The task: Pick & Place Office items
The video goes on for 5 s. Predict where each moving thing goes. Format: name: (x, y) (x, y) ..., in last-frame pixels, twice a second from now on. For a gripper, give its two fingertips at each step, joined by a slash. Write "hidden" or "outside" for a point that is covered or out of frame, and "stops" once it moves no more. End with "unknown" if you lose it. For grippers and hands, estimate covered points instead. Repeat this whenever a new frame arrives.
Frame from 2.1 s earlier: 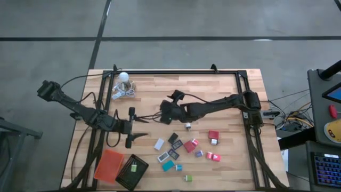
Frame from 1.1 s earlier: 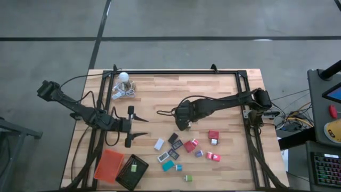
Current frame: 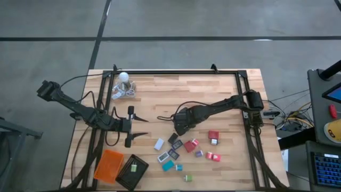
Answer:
robot's left gripper: (149, 122)/(148, 133) (149, 122)/(148, 133) (147, 121)/(147, 131) (136, 111)/(135, 122) stops
robot's right gripper: (184, 127)/(191, 123) (186, 126)/(189, 124) (182, 126)/(185, 123) (160, 128)/(162, 125) (145, 135)/(146, 131) (142, 142)/(143, 138) (141, 142)/(141, 138) (139, 143)/(138, 138) (141, 143)/(140, 138) (145, 143)/(145, 139) (146, 143)/(146, 139)

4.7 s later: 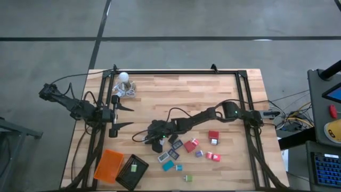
robot's left gripper: (134, 111)/(134, 122) (134, 111)/(134, 122) (134, 111)/(134, 122) (135, 111)/(134, 122) (135, 114)/(134, 124) (138, 122)/(137, 132) (142, 132)/(140, 141) (145, 136)/(144, 144) (147, 137)/(145, 146) stops
robot's right gripper: (145, 143)/(145, 139) (146, 143)/(146, 138) (145, 142)/(146, 136) (145, 145)/(144, 138) (153, 138)/(153, 130) (168, 129)/(168, 122) (171, 124)/(172, 117) stops

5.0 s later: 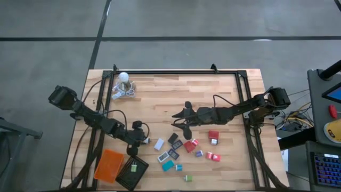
white USB charger: (146, 140) (144, 141) (139, 149) (128, 164) (129, 173) (131, 174) (131, 174) hidden (125, 175) stops
robot's left gripper: (146, 139)/(146, 143) (145, 137)/(144, 142) (136, 149)/(135, 153) (128, 164)/(127, 168) (127, 172)/(127, 176) (128, 173)/(128, 177) (129, 171)/(129, 178) (127, 173)/(127, 181) (130, 173)/(127, 182) (146, 127)/(147, 138) (147, 124)/(148, 134)
robot's right gripper: (171, 124)/(172, 117) (171, 124)/(172, 117) (171, 124)/(172, 117) (172, 124)/(172, 117) (172, 124)/(173, 117) (172, 124)/(173, 117) (173, 125)/(173, 117) (173, 125)/(173, 117) (173, 125)/(173, 118) (174, 127)/(175, 122) (187, 130)/(192, 126)

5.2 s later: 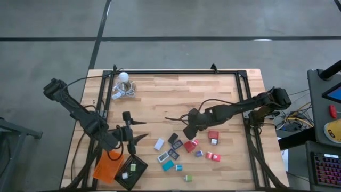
pink and white USB charger: (195, 142) hidden hidden hidden hidden hidden hidden hidden hidden hidden (171, 145)
robot's right gripper: (187, 131)/(192, 127) (196, 139)/(201, 135) (195, 140)/(200, 136) (193, 142)/(198, 138) (192, 145)/(197, 141) (193, 144)/(197, 140) (194, 143)/(197, 140) (194, 143)/(197, 140) (192, 144)/(194, 140) (180, 145)/(182, 141) (170, 150)/(170, 145)

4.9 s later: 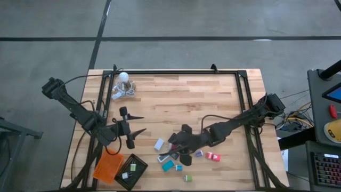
pink and white USB charger: (173, 147) (166, 137) (163, 130) stops
robot's left gripper: (144, 118)/(147, 128) (146, 124)/(146, 134) (147, 126)/(148, 136) (151, 121)/(151, 131) (159, 123)/(159, 133) (163, 124)/(163, 135) (164, 125)/(164, 135) (164, 127)/(164, 132) stops
robot's right gripper: (172, 149)/(172, 145) (165, 139)/(165, 134) (163, 132)/(164, 127) (162, 129)/(163, 124) (162, 130)/(163, 125) stops

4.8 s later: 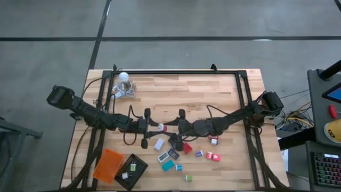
pink and white USB charger: (163, 127) (162, 128) (161, 128) (150, 139) (141, 148) hidden hidden hidden hidden (141, 166) (141, 167)
robot's left gripper: (164, 128)/(164, 132) (164, 128)/(164, 132) (163, 127)/(163, 132) (155, 134)/(154, 139) (136, 155)/(134, 158) (124, 159)/(125, 162) (126, 170)/(127, 173) (128, 170)/(128, 173) (129, 167)/(130, 171) stops
robot's right gripper: (162, 132)/(164, 124) (162, 133)/(164, 123) (170, 141)/(171, 129) (178, 142)/(180, 131) (178, 142)/(180, 131) (179, 137)/(182, 127) (180, 135)/(183, 124) stops

